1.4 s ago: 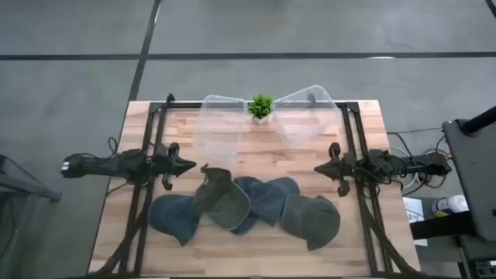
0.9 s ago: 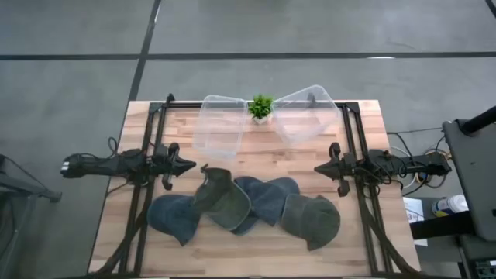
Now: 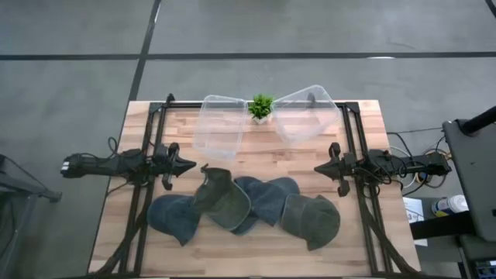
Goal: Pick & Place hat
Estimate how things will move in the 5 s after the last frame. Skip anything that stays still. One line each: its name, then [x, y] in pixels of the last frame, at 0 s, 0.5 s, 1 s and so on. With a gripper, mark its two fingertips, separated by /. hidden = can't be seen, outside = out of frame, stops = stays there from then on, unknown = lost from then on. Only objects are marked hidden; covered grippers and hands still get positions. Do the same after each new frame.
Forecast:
robot's left gripper: [196, 166]/[196, 166] [196, 166]/[196, 166] [196, 166]/[196, 166] [196, 166]/[196, 166] [196, 166]/[196, 166] [196, 165]/[196, 165] [196, 163]/[196, 163] [195, 157]/[194, 157] [191, 147]/[189, 149] [178, 129]/[177, 134] [188, 129]/[190, 135]
robot's right gripper: [315, 170]/[315, 170] [315, 170]/[315, 170] [314, 167]/[314, 167] [314, 164]/[314, 164] [315, 157]/[315, 157] [324, 149]/[324, 149] [325, 148]/[325, 148] [323, 142]/[323, 142] [328, 139]/[325, 137] [325, 131]/[324, 126] [314, 145]/[316, 138]

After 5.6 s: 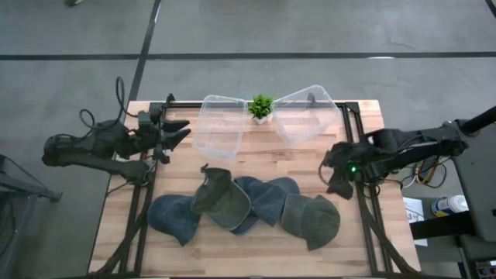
olive green baseball cap: [311, 220] [311, 220] [311, 220] [311, 220] [311, 220] [311, 220] [311, 221] [313, 221] [310, 212] [292, 188] [270, 172]
robot's left gripper: [198, 126]/[200, 134] [201, 129]/[203, 136] [206, 133]/[208, 139] stops
robot's right gripper: [327, 195]/[329, 187] [335, 212]/[339, 204] [333, 231]/[335, 222] [335, 236]/[334, 217] [327, 227]/[326, 206] [326, 228]/[325, 209] [329, 223]/[329, 222] [330, 223]/[330, 223] [331, 218]/[331, 218] [307, 200]/[307, 200] [299, 189]/[299, 189]

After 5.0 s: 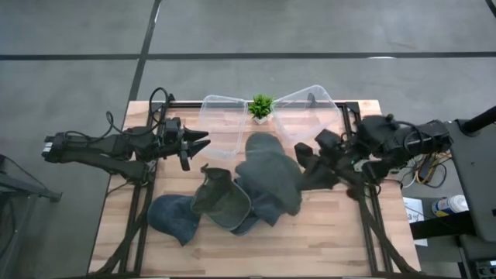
olive green baseball cap: [270, 172] [303, 186] [280, 155] [290, 100] [297, 101] [303, 102] [305, 106] [303, 109] [303, 112] [303, 114] [305, 118]
robot's right gripper: [299, 189]/[299, 189] [327, 202]/[327, 202] [289, 163]/[289, 163] [300, 113]/[300, 113] [310, 108]/[310, 107] [310, 111]/[310, 111] [305, 115]/[305, 115] [305, 117]/[305, 117] [301, 118]/[301, 118] [300, 122]/[300, 122] [304, 127]/[304, 127]

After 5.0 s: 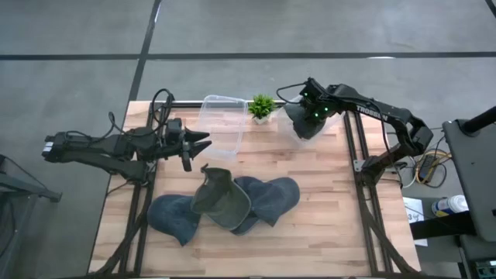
robot's left gripper: [209, 134]/[211, 141] [209, 134]/[211, 141] [209, 134]/[211, 141] [209, 135]/[211, 141] [209, 135]/[211, 142] [208, 136]/[210, 142] [207, 145]/[209, 150] [206, 156]/[208, 160] [193, 177]/[197, 179] [199, 187]/[204, 189] [198, 188]/[204, 191]
robot's right gripper: [304, 127]/[304, 127] [303, 131]/[303, 131] [304, 136]/[304, 136] [304, 135]/[305, 134] [303, 133]/[310, 127] [305, 124]/[314, 116] [297, 146]/[300, 137] [264, 173]/[266, 163] [264, 176]/[265, 167] stops

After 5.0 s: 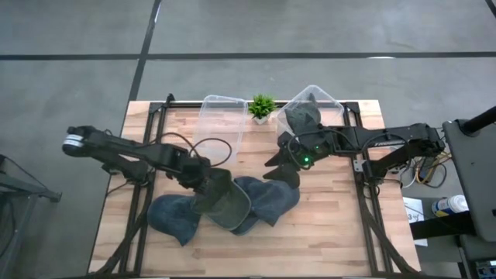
olive green baseball cap: [222, 199] [222, 199] [213, 185] [208, 171] [167, 201] [197, 171] [221, 150] [222, 162] [217, 171] [224, 166] [231, 160]
robot's left gripper: [198, 188]/[204, 191] [201, 190]/[202, 191] [207, 178]/[207, 178] [192, 162]/[192, 162] [132, 194]/[132, 194] [181, 164]/[181, 164] [204, 151]/[204, 151] [212, 156]/[212, 156] [207, 157]/[207, 157] [204, 161]/[204, 161] [210, 161]/[209, 162]
robot's right gripper: [264, 177]/[265, 166] [264, 176]/[265, 166] [264, 177]/[265, 167] [267, 175]/[267, 165] [267, 175]/[267, 164] [267, 175]/[267, 164] [262, 157]/[263, 143] [249, 158]/[249, 140] [236, 157]/[238, 138] [236, 151]/[237, 141] [242, 144]/[242, 144]

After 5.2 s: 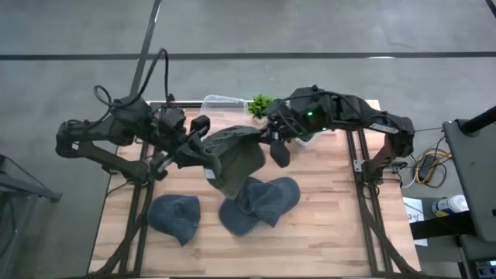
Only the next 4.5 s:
olive green baseball cap: [233, 158] [274, 129] [282, 117] [271, 120] stops
robot's left gripper: [216, 158]/[213, 161] [227, 124]/[228, 134] [220, 91]/[223, 98] [243, 108]/[244, 115] [247, 112]/[248, 119] [238, 108]/[242, 116] [240, 102]/[243, 110] [247, 108]/[250, 116] [253, 108]/[256, 115] [260, 111]/[264, 118]
robot's right gripper: [252, 139]/[252, 139] [295, 109]/[295, 109] [296, 96]/[296, 96] [286, 100]/[286, 100] [290, 100]/[290, 100] [290, 101]/[290, 101] stops

